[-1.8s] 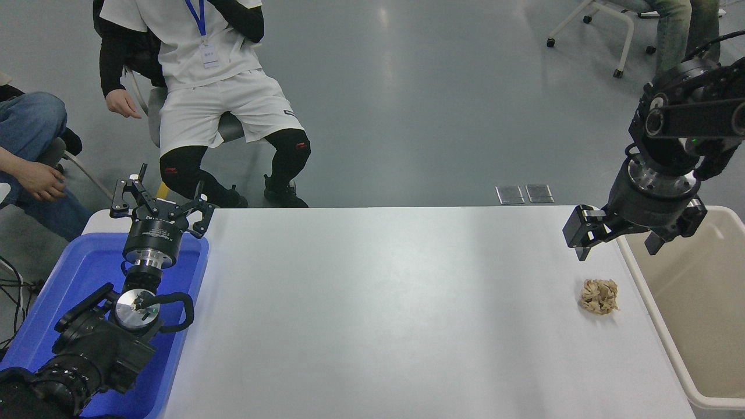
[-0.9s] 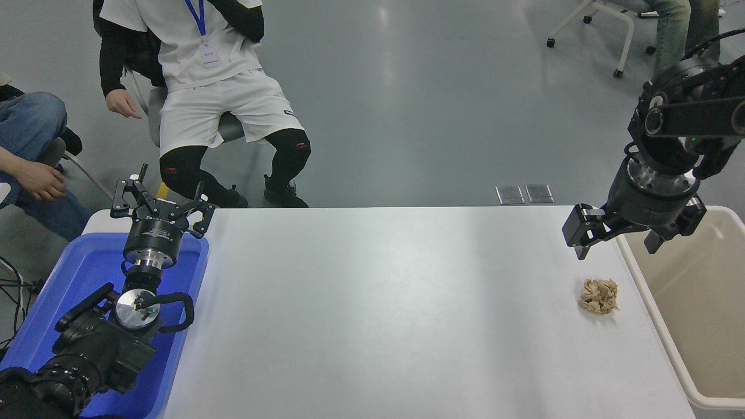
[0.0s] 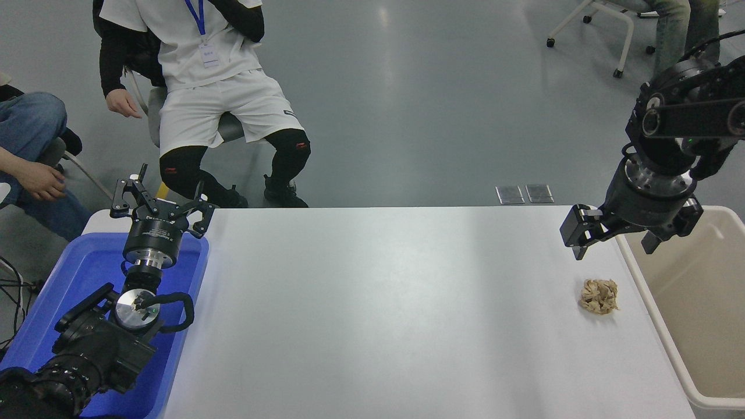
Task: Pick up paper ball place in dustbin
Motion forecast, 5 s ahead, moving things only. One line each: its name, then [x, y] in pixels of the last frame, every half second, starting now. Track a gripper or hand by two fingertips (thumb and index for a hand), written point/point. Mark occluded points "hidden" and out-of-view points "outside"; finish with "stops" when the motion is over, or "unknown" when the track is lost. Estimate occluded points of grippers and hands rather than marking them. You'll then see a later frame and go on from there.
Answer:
right hand of person in white: outside outside outside outside outside outside outside outside [177, 56]/[176, 64] [176, 58]/[175, 66] [172, 39]/[171, 47]
robot's right gripper: [581, 253]/[646, 248] [583, 245]/[648, 241] [587, 237]/[649, 237] [585, 266]/[640, 266] [603, 280]/[657, 286] [596, 276]/[646, 287] [583, 274]/[631, 286] [584, 280]/[632, 292] [584, 288]/[622, 299] [594, 302]/[594, 302] [587, 301]/[587, 301]

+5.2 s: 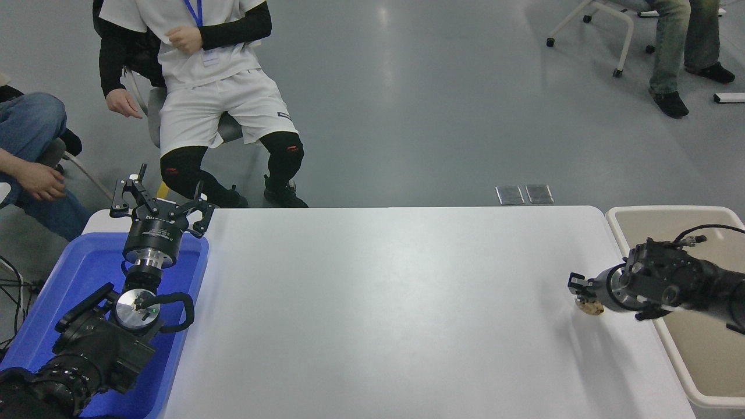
crumpled brown paper ball: [592, 300] [604, 278] [620, 218] [633, 176] [647, 167] [723, 186] hidden hidden hidden [736, 290] [730, 291]
right hand of person in white: [170, 31]/[169, 38] [180, 50]/[179, 58] [183, 58]/[183, 66] [224, 74]/[226, 82] [231, 97]/[233, 106] stops
robot's right gripper: [592, 297]/[592, 297] [600, 277]/[600, 277] [615, 213]/[615, 213] [627, 166]/[627, 166] [639, 159]/[639, 159] [724, 176]/[724, 176] outside outside outside outside [740, 294]/[740, 294]

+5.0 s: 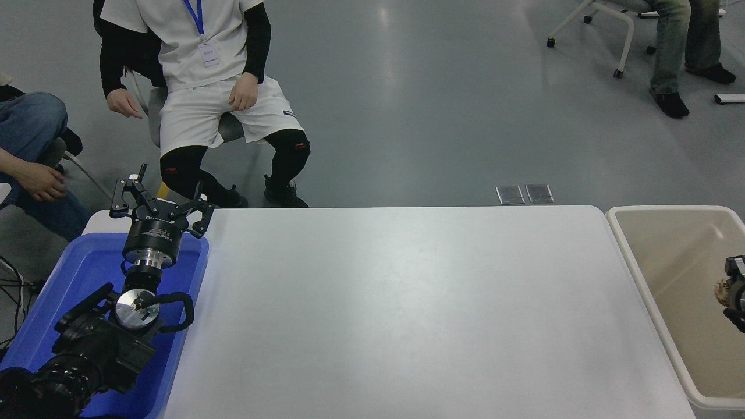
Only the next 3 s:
right hand of person in white: [232, 98]/[233, 107] [212, 88]/[214, 103] [168, 74]/[177, 96] [206, 86]/[222, 101] [250, 115]/[259, 128] stops
robot's right gripper: [740, 294]/[740, 294] outside outside outside [677, 202]/[661, 246] [642, 166]/[607, 203] [626, 158]/[582, 185]

